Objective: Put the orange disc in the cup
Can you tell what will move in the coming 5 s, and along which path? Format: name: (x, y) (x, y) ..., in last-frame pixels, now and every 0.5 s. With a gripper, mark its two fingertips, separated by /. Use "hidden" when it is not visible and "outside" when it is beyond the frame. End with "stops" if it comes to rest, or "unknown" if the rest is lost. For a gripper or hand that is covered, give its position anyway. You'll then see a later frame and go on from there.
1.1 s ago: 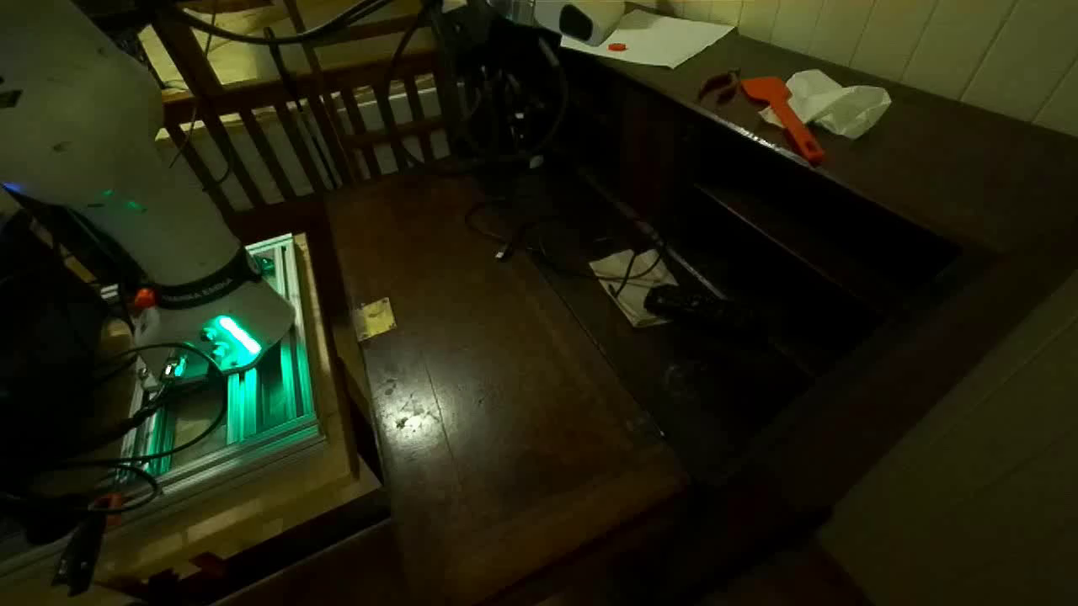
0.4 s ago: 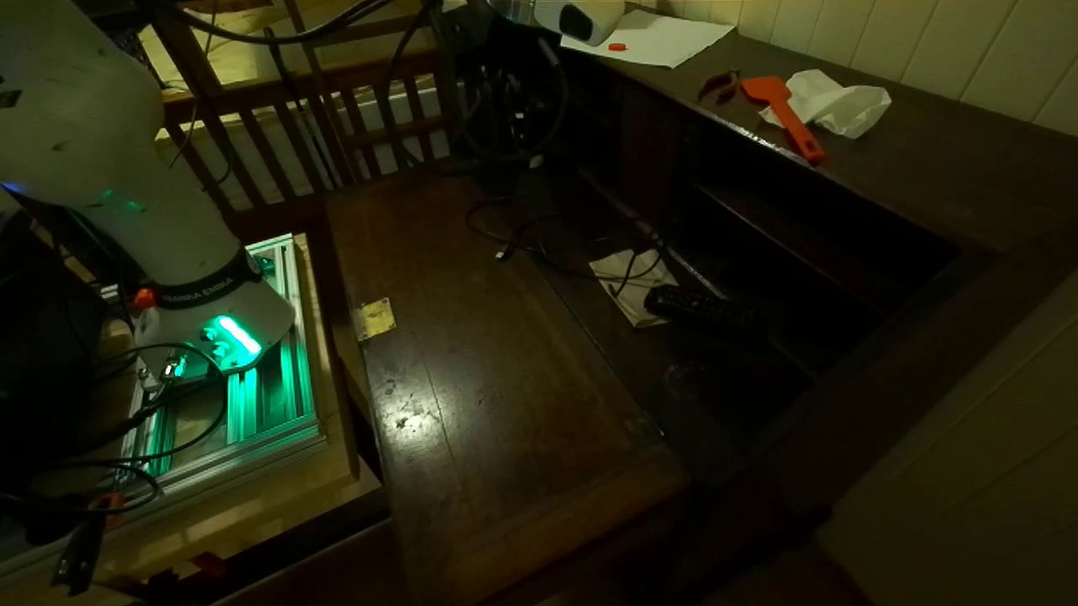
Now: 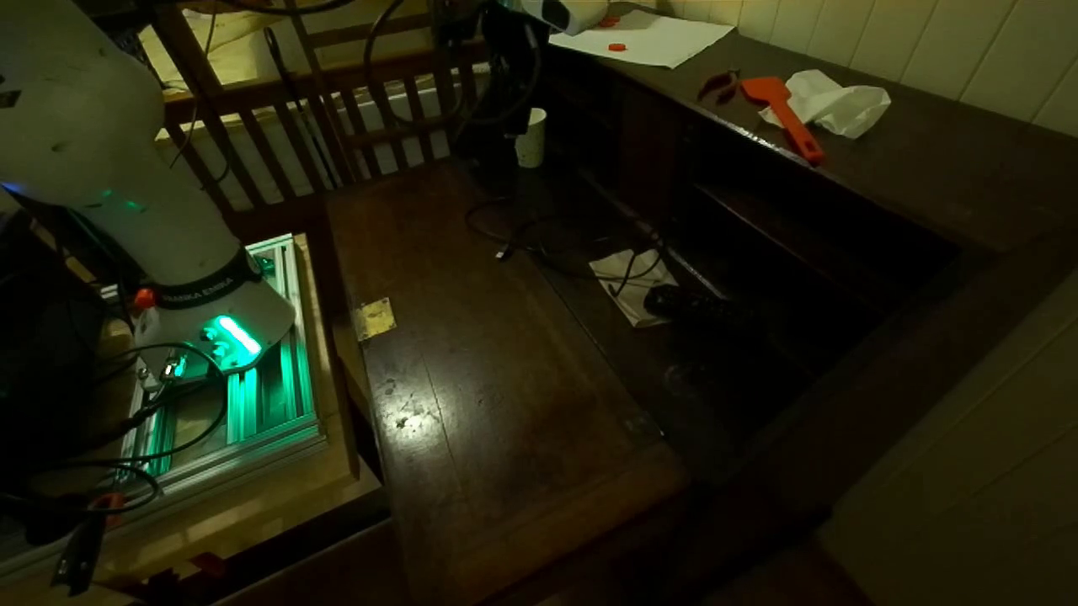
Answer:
gripper: (505, 147)/(497, 108) (497, 100)/(500, 68) (495, 94)/(494, 65) (493, 96)/(491, 68) (505, 73)/(500, 45) (558, 3)/outside outside (621, 0)/outside (629, 24)/(607, 14) (625, 38)/(604, 30) (627, 42)/(608, 35)

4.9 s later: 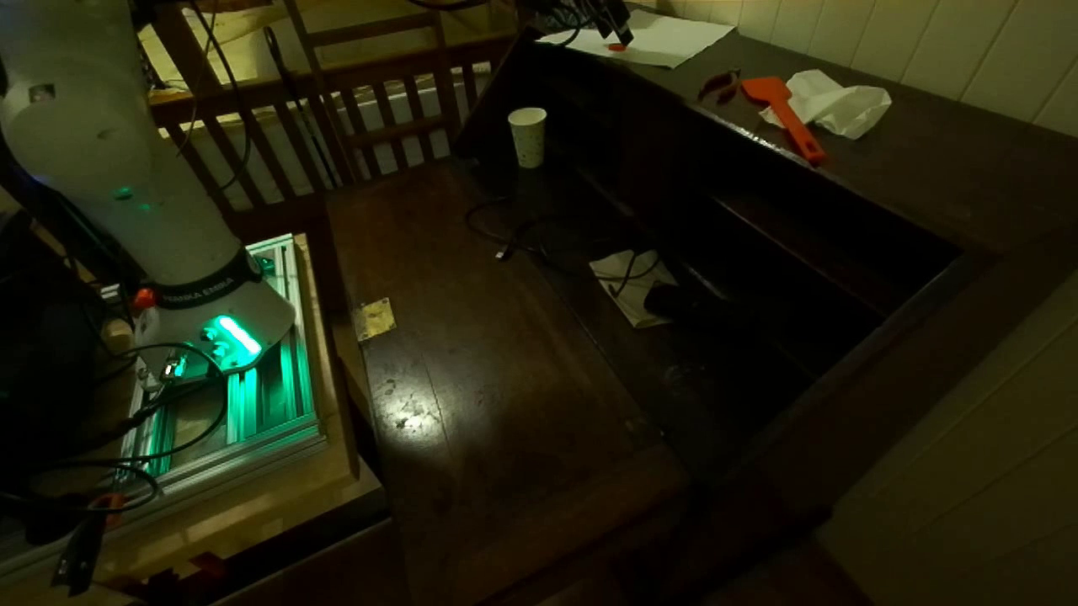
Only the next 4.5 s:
small orange disc: (618, 47) (618, 47) hidden hidden hidden hidden (502, 72) (508, 81) (519, 88) hidden
gripper: (627, 40)/(608, 33) (626, 46)/(609, 40) (625, 44)/(616, 41) (606, 25)/(596, 21) (532, 18)/(521, 13) (520, 49)/(508, 45) (510, 71)/(498, 66) (516, 79)/(504, 74) (528, 82)/(517, 78) (538, 81)/(513, 72)

